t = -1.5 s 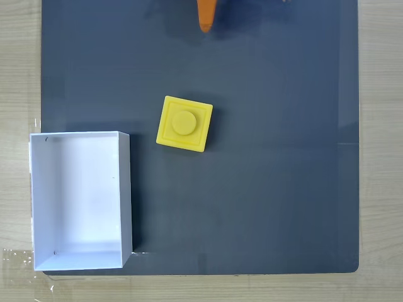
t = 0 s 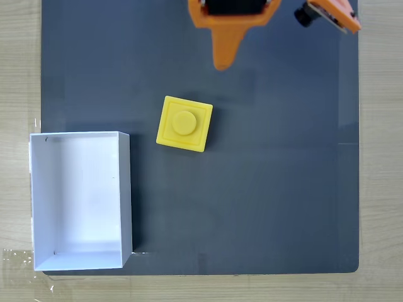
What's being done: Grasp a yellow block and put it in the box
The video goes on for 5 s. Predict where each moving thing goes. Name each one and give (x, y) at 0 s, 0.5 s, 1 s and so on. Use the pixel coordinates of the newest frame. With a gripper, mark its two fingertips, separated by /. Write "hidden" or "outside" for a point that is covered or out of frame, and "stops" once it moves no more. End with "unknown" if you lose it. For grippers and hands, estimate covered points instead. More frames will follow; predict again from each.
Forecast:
yellow block: (184, 124) (184, 124) (184, 124) (184, 124) (186, 123) (195, 130) (215, 153) (75, 210) (48, 221) (63, 214) (77, 215)
gripper: (223, 60)/(223, 60) (176, 51)/(181, 80) (174, 61)/(186, 124) (177, 91)/(189, 149) (191, 100)/(205, 153) (191, 105)/(199, 134) (218, 127)/(234, 161) (65, 191)/(54, 232) (68, 206)/(61, 239) (77, 204)/(72, 235) (83, 194)/(82, 242)

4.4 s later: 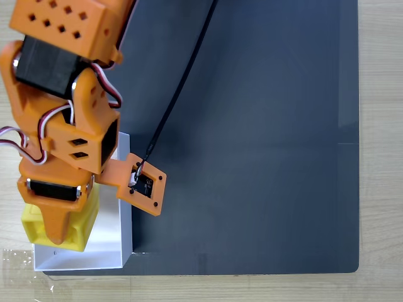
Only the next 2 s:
yellow block: (61, 214) (75, 215) (89, 215) stops
gripper: (77, 204)/(72, 235) (83, 194)/(82, 242) (87, 198)/(86, 245) (122, 83)/(121, 84) (200, 29)/(200, 30)

